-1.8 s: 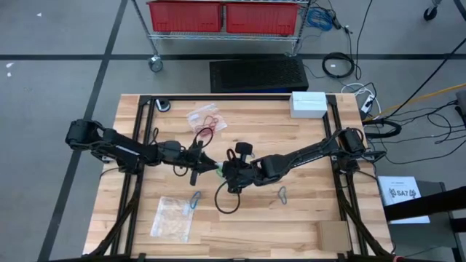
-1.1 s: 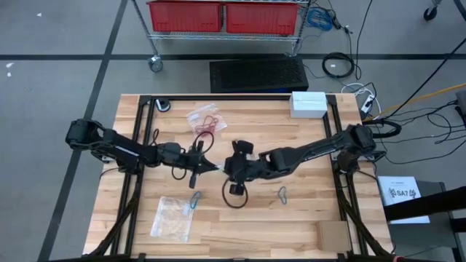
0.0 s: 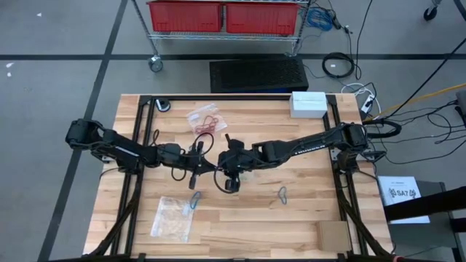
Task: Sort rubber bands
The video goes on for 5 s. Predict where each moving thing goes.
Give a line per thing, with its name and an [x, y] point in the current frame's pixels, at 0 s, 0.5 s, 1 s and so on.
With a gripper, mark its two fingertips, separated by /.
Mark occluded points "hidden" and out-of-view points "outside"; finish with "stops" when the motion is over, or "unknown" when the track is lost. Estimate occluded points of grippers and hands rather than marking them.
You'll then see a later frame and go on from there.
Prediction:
robot's right gripper: [219, 169]/[219, 167] [225, 169]/[226, 168] [244, 172]/[244, 172] [257, 171]/[257, 171] [256, 173]/[258, 165] [248, 170]/[249, 161] [250, 170]/[251, 165] [256, 168]/[256, 167] [251, 170]/[252, 161] [248, 170]/[248, 168] [253, 169]/[253, 168]

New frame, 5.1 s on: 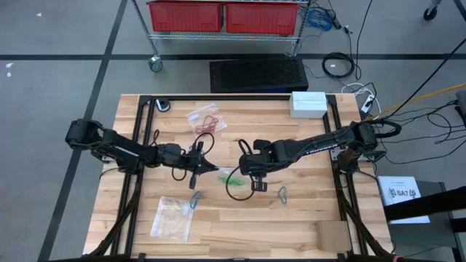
zip bag with green rubber bands: [233, 177] [233, 177] [235, 176] [248, 165] [276, 155] [289, 155] stops
blue rubber band: [195, 199] [195, 199] [195, 199] [195, 199] [195, 199] [195, 199] hidden hidden hidden [231, 191] [255, 183]
robot's left gripper: [218, 169]/[218, 169] [218, 169]/[218, 169] [218, 169]/[218, 169] [219, 163]/[218, 169] [219, 160]/[219, 169] [218, 170]/[217, 179] [200, 178]/[199, 180] [195, 188]/[196, 194] [198, 188]/[200, 193] [232, 182]/[232, 182] [263, 176]/[263, 177]
robot's right gripper: [252, 169]/[253, 167] [238, 171]/[239, 162] [242, 169]/[242, 169] [263, 157]/[263, 157] [296, 151]/[296, 151] [306, 156]/[309, 155] [288, 169]/[293, 163] [271, 180]/[276, 173] [271, 181]/[275, 174] [267, 183]/[270, 174] [264, 177]/[267, 169]

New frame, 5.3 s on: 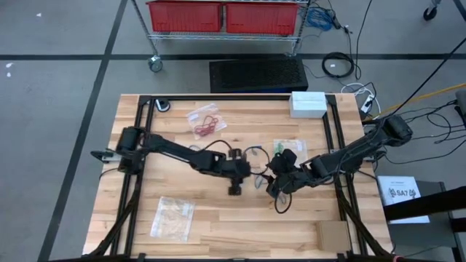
robot's left gripper: [246, 170]/[246, 175] [202, 159]/[202, 165] [197, 153]/[198, 158] [203, 154]/[204, 156] [223, 162]/[223, 162] [207, 152]/[207, 153] [206, 152]/[206, 156] [225, 161]/[225, 161] [248, 168]/[248, 169] [252, 166]/[252, 167] [223, 169]/[223, 170]
robot's right gripper: [262, 174]/[266, 166] [259, 176]/[263, 168] [252, 183]/[256, 172] [251, 184]/[255, 172] [255, 187]/[259, 174] [255, 187]/[260, 175] [254, 186]/[259, 175] [255, 186]/[259, 176] [259, 183]/[260, 178] [259, 180]/[259, 180] [259, 183]/[259, 183]

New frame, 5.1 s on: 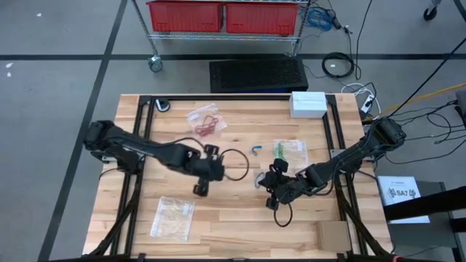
empty clear zip bag: [173, 219] [173, 219] [173, 219] [173, 219] [173, 219] [183, 212] [193, 205] [204, 198] [219, 189] [222, 186] [222, 185]
robot's left gripper: [217, 170]/[217, 170] [230, 160]/[230, 160] [243, 154]/[243, 158] [233, 162]/[231, 169] [203, 196]/[203, 196] [167, 204]/[167, 204] [174, 195]/[174, 195] [201, 180]/[201, 180] [220, 172]/[220, 172] [222, 166]/[222, 166] [208, 171]/[208, 171]
robot's right gripper: [259, 182]/[259, 182] [259, 183]/[259, 183] [259, 183]/[259, 183] [259, 183]/[259, 183] [259, 183]/[259, 183] [259, 184]/[259, 184] [258, 185]/[258, 185] [257, 185]/[257, 185] [257, 185]/[257, 185] [252, 189]/[253, 185] [242, 199]/[242, 194]

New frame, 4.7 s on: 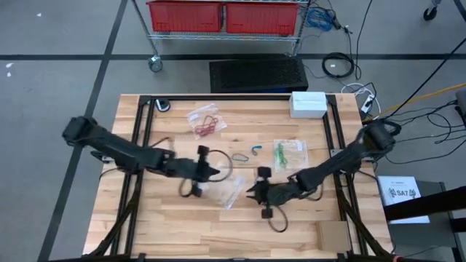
robot's left gripper: [219, 170]/[219, 170] [204, 167]/[204, 167] [204, 167]/[204, 167] [203, 168]/[203, 169] [204, 178]/[203, 184] [211, 175]/[211, 186] [213, 177]/[213, 181] [214, 180]/[214, 180] [217, 184]/[217, 184] [218, 184]/[218, 184] [217, 181]/[217, 181]
robot's right gripper: [247, 195]/[247, 191] [240, 196]/[238, 190] [232, 191]/[230, 189] [222, 188]/[222, 188] [228, 183]/[228, 183] [227, 177]/[227, 177] [227, 177]/[227, 177] [229, 182]/[229, 181] [220, 187]/[221, 179] [218, 185]/[219, 178] [222, 181]/[222, 181]

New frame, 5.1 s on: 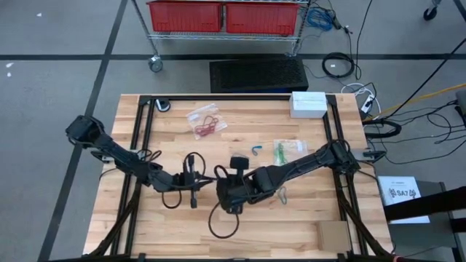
robot's right gripper: [226, 182]/[226, 182] [232, 183]/[232, 182] [220, 183]/[222, 174] [221, 180]/[221, 180] [220, 185]/[221, 176] [222, 179]/[222, 178] [235, 182]/[235, 181] [247, 186]/[247, 185] [242, 197]/[244, 187] [229, 185]/[229, 185] [227, 180]/[227, 180]

